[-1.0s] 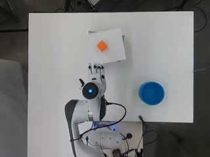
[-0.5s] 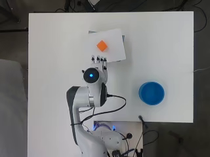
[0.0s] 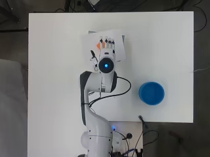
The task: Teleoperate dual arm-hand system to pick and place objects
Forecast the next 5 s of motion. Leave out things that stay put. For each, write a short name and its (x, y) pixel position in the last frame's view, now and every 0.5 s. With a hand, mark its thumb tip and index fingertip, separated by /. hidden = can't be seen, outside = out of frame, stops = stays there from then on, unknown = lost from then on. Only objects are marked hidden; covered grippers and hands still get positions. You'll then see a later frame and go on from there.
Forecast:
orange cube: (102, 46) (102, 46) (102, 45) (105, 46) (116, 52) (141, 70) (153, 86) (148, 94) hidden hidden hidden
white rectangular board: (104, 47) (104, 47) (106, 44) (107, 44) stops
five-fingered robot hand: (91, 51)/(101, 37) (90, 50)/(102, 39) (97, 47)/(106, 36) (99, 48)/(107, 39) (109, 53)/(118, 45) (133, 69)/(144, 63) (147, 82)/(158, 79) (142, 88)/(152, 85) (142, 81)/(155, 77) (142, 75)/(157, 68) (121, 74)/(135, 64)

